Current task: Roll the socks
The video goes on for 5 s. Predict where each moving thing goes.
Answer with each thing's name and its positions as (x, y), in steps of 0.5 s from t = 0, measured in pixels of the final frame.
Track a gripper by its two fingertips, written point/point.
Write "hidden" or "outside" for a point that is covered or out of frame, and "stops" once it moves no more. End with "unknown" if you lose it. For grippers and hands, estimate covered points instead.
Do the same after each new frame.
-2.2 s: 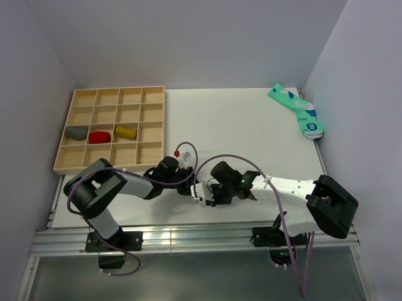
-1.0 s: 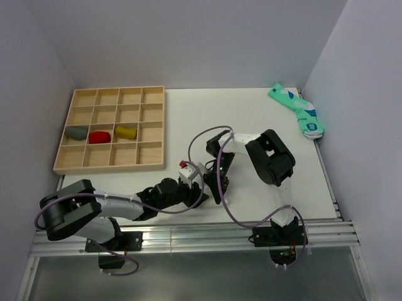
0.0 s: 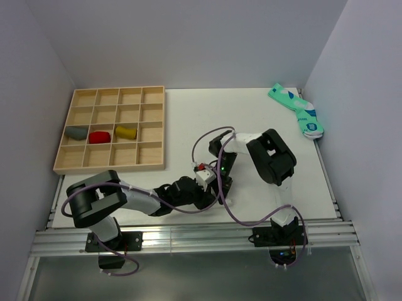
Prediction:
white sock: (220, 200) (223, 198) (226, 196) (228, 196) (229, 197) (228, 198) (226, 198) (226, 197) (222, 195) (218, 192) (209, 182)
robot's left gripper: (215, 199)/(216, 200) (221, 198)/(221, 198) (223, 194)/(223, 194) (223, 193)/(223, 193) (223, 197)/(223, 197) (223, 197)/(223, 197) (223, 197)/(223, 197) (223, 197)/(223, 197) (223, 196)/(223, 196) (219, 192)/(219, 192) (206, 179)/(206, 179)
robot's right gripper: (220, 204)/(221, 202) (223, 199)/(226, 195) (227, 181)/(230, 175) (235, 182)/(237, 175) (238, 196)/(238, 186) (235, 210)/(233, 198) (233, 205)/(231, 193) (232, 204)/(229, 191) (230, 198)/(228, 189) (228, 194)/(227, 191) (215, 184)/(215, 182)

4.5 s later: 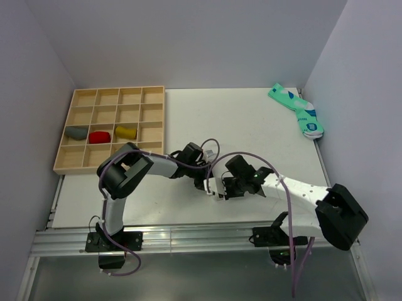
white sock: (218, 192) (209, 181) (208, 180) (207, 177) (206, 161) (207, 158) (207, 155) (207, 154) (207, 153) (207, 154) (202, 153)
robot's left gripper: (218, 192)/(218, 192) (205, 179)/(206, 178) (188, 167)/(194, 165) (190, 172)/(194, 169) (197, 163)/(201, 158) (198, 157)/(202, 151) (199, 157)/(204, 150) (200, 156)/(205, 148) (203, 154)/(207, 146) (204, 152)/(208, 146) (205, 151)/(207, 147)
robot's right gripper: (227, 193)/(226, 191) (214, 184)/(214, 181) (211, 182)/(211, 179) (211, 179)/(212, 177) (207, 159)/(208, 157) (208, 157)/(209, 155) (209, 154)/(211, 152) (210, 152)/(212, 150) (210, 153)/(212, 150) (209, 156)/(210, 153) (209, 157)/(211, 154)

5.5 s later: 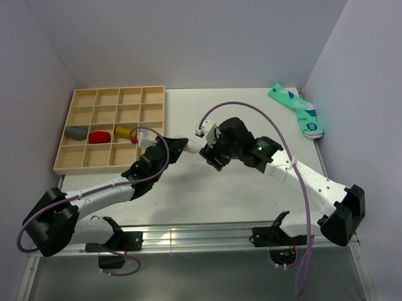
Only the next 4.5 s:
white sock: (190, 146) (151, 127) (153, 129) (152, 129) (152, 130) (152, 130) stops
robot's left gripper: (183, 142)/(185, 139) (144, 125)/(145, 121) (150, 129)/(152, 125) (150, 129)/(152, 126) (150, 130)/(152, 126) (148, 131)/(153, 124) (143, 134)/(149, 126) (138, 133)/(145, 125) (156, 127)/(165, 121) (189, 141)/(199, 141)
robot's right gripper: (208, 162)/(215, 149) (227, 154)/(237, 143) (232, 153)/(241, 142) (232, 155)/(241, 144) (231, 155)/(241, 144) (231, 157)/(240, 146) (230, 158)/(239, 147) (230, 158)/(239, 147) (229, 157)/(238, 146) (227, 157)/(236, 144)

